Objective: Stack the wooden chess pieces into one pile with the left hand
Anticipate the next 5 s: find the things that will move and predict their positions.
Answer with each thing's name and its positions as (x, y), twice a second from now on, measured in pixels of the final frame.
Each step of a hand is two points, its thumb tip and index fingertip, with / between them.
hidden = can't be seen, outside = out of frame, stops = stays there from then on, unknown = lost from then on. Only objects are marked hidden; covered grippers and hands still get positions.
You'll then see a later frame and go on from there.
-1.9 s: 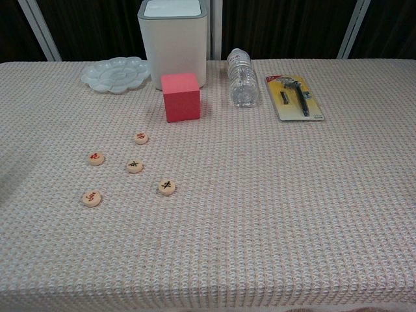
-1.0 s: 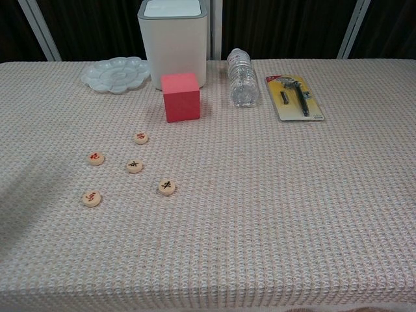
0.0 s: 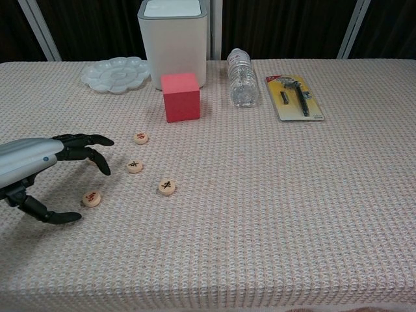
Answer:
wooden chess piece with red character: (92, 198) (92, 198) (92, 198) (92, 183) (91, 163) (92, 157) stops
wooden chess piece with black character: (135, 166) (135, 166) (135, 166) (135, 166) (135, 166) (135, 166) (135, 166) (135, 166) (135, 166) (133, 168) (127, 162)
left robot hand: (81, 216)/(109, 174) (85, 207)/(99, 187) (89, 207)/(100, 190) (90, 191)/(100, 176) (89, 170)/(97, 156) (90, 165)/(97, 151) (91, 163)/(103, 146) (110, 168)/(125, 149) (123, 175)/(137, 156) (127, 176)/(138, 161) (124, 169)/(132, 156)

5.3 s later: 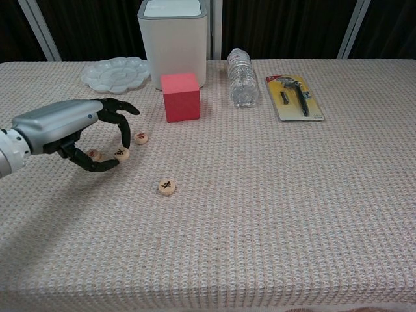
wooden chess piece with black character: (121, 154) (94, 150) (93, 151) (92, 151) (93, 151) hidden hidden hidden hidden hidden (93, 151)
wooden chess piece with black character: (167, 187) (167, 187) (167, 187) (167, 187) (167, 187) (167, 187) (167, 187) (166, 188) (159, 179) (128, 163) (90, 146)
left robot hand: (118, 161)/(127, 148) (91, 157)/(99, 143) (90, 158)/(98, 145) (89, 158)/(98, 144) (96, 157)/(107, 142) (134, 178)/(146, 160) (156, 193)/(169, 176) (161, 197)/(172, 182) (157, 188)/(165, 173) (126, 171)/(133, 157) (88, 153)/(96, 140)

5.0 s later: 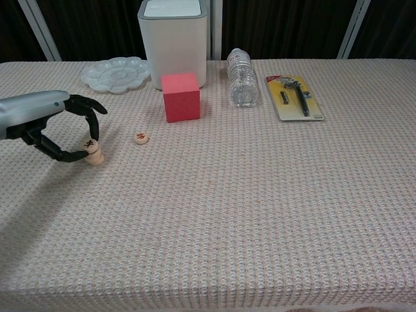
wooden chess piece with red character: (141, 138) (141, 138) (141, 138) (141, 138) (141, 138) (141, 138) (139, 140) (137, 140) (129, 132) (93, 129) (87, 139)
left robot hand: (88, 153)/(96, 140) (87, 155)/(98, 141) (97, 145)/(111, 127) (123, 146)/(135, 125) (145, 148)/(154, 128) (141, 147)/(148, 129) (140, 147)/(145, 133) (139, 147)/(142, 135) (132, 138)/(134, 126) (96, 136)/(99, 123) (90, 146)/(94, 133)

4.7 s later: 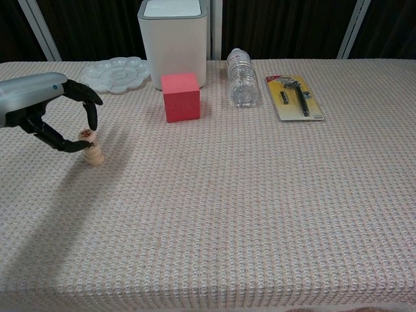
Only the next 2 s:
left robot hand: (90, 144)/(94, 130) (90, 148)/(94, 135) (91, 149)/(95, 135) (90, 144)/(98, 127) (89, 142)/(99, 122)

